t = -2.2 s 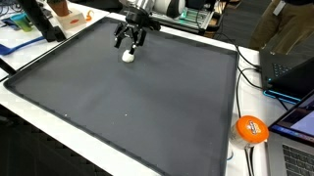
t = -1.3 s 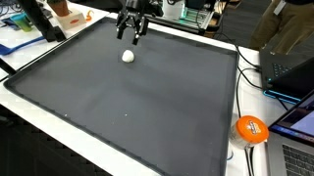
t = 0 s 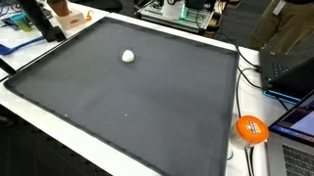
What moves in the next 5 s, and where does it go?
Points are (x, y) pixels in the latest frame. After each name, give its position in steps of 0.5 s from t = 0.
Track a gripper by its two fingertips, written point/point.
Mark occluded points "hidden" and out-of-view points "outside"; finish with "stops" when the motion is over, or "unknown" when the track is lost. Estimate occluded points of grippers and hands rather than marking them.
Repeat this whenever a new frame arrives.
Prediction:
white dough lump: (128, 56) (128, 56) (128, 56) (128, 56) (128, 56) (128, 56) (128, 57) (129, 57) (130, 58) (134, 58) (138, 59)
gripper: (137, 3)/(160, 5) outside (125, 5)/(143, 14) (125, 23)/(134, 37) (128, 31)/(135, 46) (131, 40)/(139, 54) (128, 47)/(135, 61) (125, 52)/(130, 63) (127, 57)/(129, 60) (135, 58)/(135, 60) (137, 58)/(138, 60)

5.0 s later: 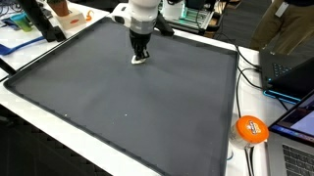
gripper: (137, 58)/(138, 60) (135, 54)/(141, 64) (136, 50)/(145, 64) (137, 39)/(149, 50) (138, 27)/(151, 36) (130, 16)/(147, 28) (122, 18)/(142, 28) (119, 25)/(138, 36) (118, 36)/(136, 47) (118, 45)/(133, 57) (119, 46)/(134, 58)

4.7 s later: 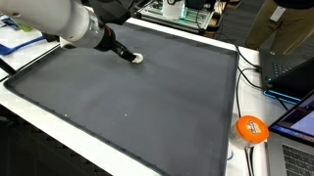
gripper: (118, 45)/(133, 57) (119, 47)/(134, 59) (121, 50)/(135, 61) (123, 51)/(138, 63) (122, 54)/(137, 64) (121, 55)/(137, 65) (122, 57)/(138, 67) (122, 57)/(138, 67) (116, 55)/(132, 65) (112, 50)/(127, 61) (113, 48)/(128, 59)

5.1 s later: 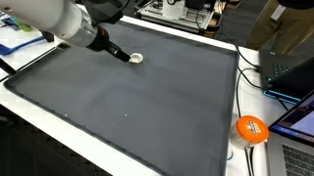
gripper: (113, 48)/(128, 59) (116, 53)/(129, 64) (118, 55)/(130, 63) (118, 54)/(131, 64) (123, 51)/(135, 61) (125, 46)/(138, 55) (124, 47)/(136, 56) (124, 48)/(135, 57) (126, 44)/(138, 53) stops

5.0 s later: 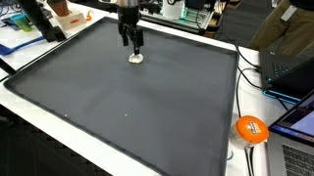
gripper: (126, 46)/(137, 54) (129, 45)/(141, 52) (129, 44)/(141, 50) (133, 38)/(147, 43) (136, 40)/(153, 44) (135, 41)/(151, 45) (132, 45)/(147, 50) (132, 46)/(148, 51) (132, 47)/(147, 52) (134, 50)/(149, 55) (135, 52)/(152, 57)

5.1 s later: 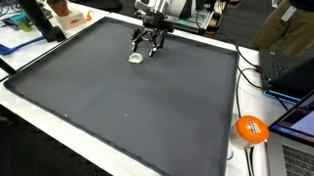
gripper: (136, 53)/(152, 57) (138, 54)/(155, 58) (136, 44)/(152, 49) (127, 37)/(141, 43) (131, 39)/(146, 45) (131, 8)/(151, 16) (134, 10)/(153, 18) (137, 24)/(153, 38) (132, 35)/(149, 50) (132, 40)/(149, 54) (132, 50)/(146, 61)

